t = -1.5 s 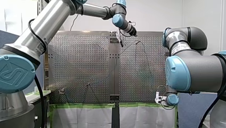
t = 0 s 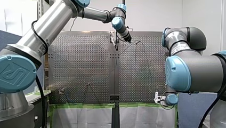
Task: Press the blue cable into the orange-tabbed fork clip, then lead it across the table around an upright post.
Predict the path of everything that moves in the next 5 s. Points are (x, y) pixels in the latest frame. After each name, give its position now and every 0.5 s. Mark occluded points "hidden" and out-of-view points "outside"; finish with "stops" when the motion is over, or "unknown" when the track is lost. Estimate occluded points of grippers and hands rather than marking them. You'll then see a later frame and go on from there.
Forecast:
robot's left gripper: (129, 40) (129, 40) (127, 41) (125, 34) (122, 27) (119, 21) (117, 21) (118, 29) (118, 36) (116, 43) (114, 49)

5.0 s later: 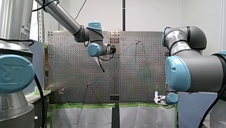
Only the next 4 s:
robot's left gripper: (114, 49) (111, 54) (107, 60) (100, 74) (98, 80) stops

